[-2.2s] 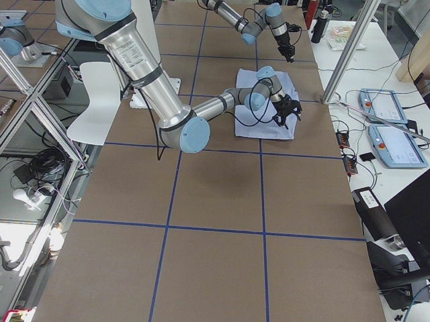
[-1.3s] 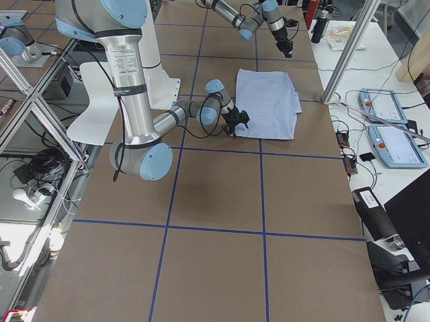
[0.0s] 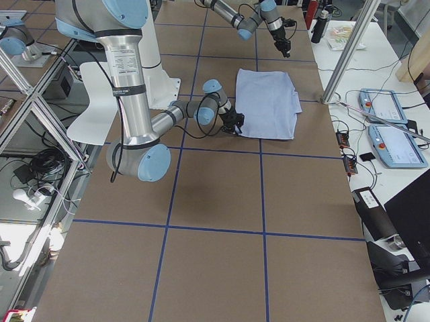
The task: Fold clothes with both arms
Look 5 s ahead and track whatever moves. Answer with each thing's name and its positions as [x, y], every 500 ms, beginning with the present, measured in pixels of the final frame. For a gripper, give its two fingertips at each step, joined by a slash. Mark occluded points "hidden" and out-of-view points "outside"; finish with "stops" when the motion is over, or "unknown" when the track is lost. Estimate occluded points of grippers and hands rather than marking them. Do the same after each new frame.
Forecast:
light blue shirt: [267, 105] [267, 105] [252, 107] [236, 110] [229, 111] [222, 112] [216, 113] [216, 113] [219, 112] [224, 110] [229, 108]
robot's left gripper: [286, 57]/[289, 58] [285, 57]/[288, 57] [285, 55]/[287, 55] [276, 54]/[279, 54] [260, 53]/[264, 52] [242, 58]/[246, 58] [230, 71]/[233, 72] [229, 74]/[231, 75] [231, 76]/[233, 77] [234, 77]/[235, 77] [251, 75]/[251, 75]
robot's right gripper: [241, 133]/[238, 135] [239, 133]/[239, 133] [225, 124]/[225, 124] [185, 112]/[185, 112] [158, 110]/[155, 111] [194, 100]/[181, 106] [237, 102]/[223, 111] [249, 110]/[236, 120] [249, 111]/[236, 121] [249, 113]/[236, 123] [248, 115]/[236, 125]

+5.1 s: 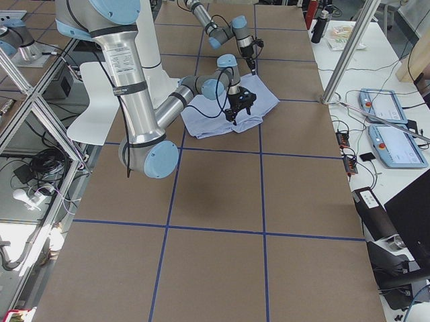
light blue shirt: [230, 107] [236, 104] [243, 101] [249, 98] [249, 98] [249, 98] [249, 98] [249, 98] [249, 98] [247, 98] [242, 99]
robot's left gripper: [256, 75]/[256, 75] [285, 75]/[285, 75] [296, 71]/[297, 73] [295, 59]/[299, 62] [286, 55]/[290, 58] [285, 55]/[289, 58] [284, 55]/[289, 57] [284, 55]/[288, 57] [283, 54]/[288, 57] [281, 53]/[285, 55] [252, 56]/[256, 56]
robot's right gripper: [248, 115]/[236, 125] [248, 116]/[235, 126] [245, 114]/[233, 124] [235, 106]/[224, 116] [218, 101]/[207, 110] [208, 103]/[197, 112] [208, 104]/[197, 113] [210, 106]/[201, 112] [209, 107]/[204, 111] [206, 108]/[206, 108] [197, 104]/[197, 105]

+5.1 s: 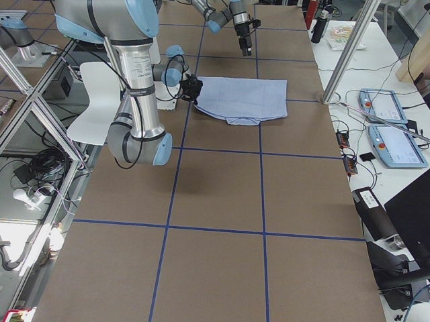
light blue shirt: [241, 99] [240, 100] [239, 101] [239, 101] [239, 101] [238, 101] [237, 99] [235, 97] [239, 97] [244, 98] [250, 98]
robot's left gripper: [246, 57]/[250, 57] [216, 66]/[221, 66] [199, 73]/[205, 75] [193, 78]/[198, 80] [192, 80]/[196, 82] [193, 82]/[195, 83] [195, 79]/[195, 79] [198, 61]/[198, 61] [220, 53]/[220, 53] [242, 54]/[242, 54] [258, 62]/[258, 62]
robot's right gripper: [196, 104]/[196, 104] [195, 105]/[194, 105] [194, 108]/[193, 108] [194, 106]/[193, 107] [193, 106]/[193, 107] [193, 106]/[193, 107] [193, 105]/[193, 105] [197, 96]/[197, 96] [214, 92]/[214, 92] [235, 91]/[235, 91] [255, 95]/[255, 95]

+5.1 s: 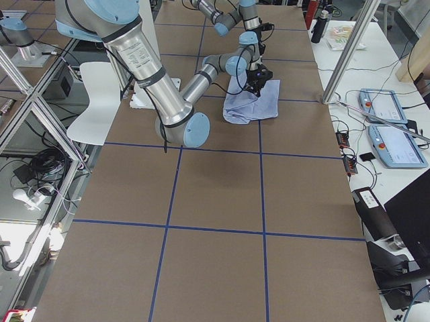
robot's left gripper: [260, 63]/[260, 63] [271, 69]/[271, 69] [276, 73]/[276, 73] [278, 73]/[281, 73] [275, 64]/[281, 65] [266, 49]/[267, 51] [265, 29]/[261, 34] [262, 7]/[256, 13] [251, 4]/[246, 9] [247, 2]/[243, 7] outside
robot's right gripper: [258, 96]/[258, 96] [272, 100]/[272, 101] [276, 105]/[276, 106] [285, 105]/[280, 110] [298, 105]/[289, 116] [303, 135]/[297, 149] [296, 176]/[293, 193] [267, 211]/[269, 233] [247, 228]/[250, 252] [226, 216]/[227, 240] [224, 212]/[224, 236]

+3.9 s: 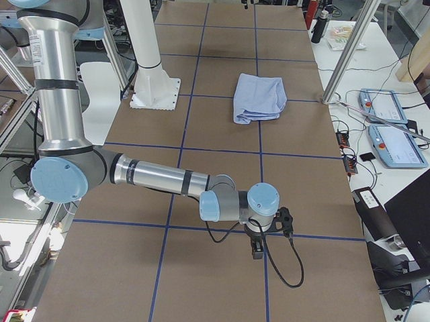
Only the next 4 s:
robot's left gripper: [253, 5]/[247, 10] [248, 3]/[244, 7] outside/[239, 1] outside stops
robot's right gripper: [250, 228]/[254, 252] [228, 218]/[229, 242] [224, 212]/[224, 236] [224, 212]/[224, 236] [226, 206]/[227, 230] [227, 198]/[225, 221] [231, 193]/[230, 217] stops

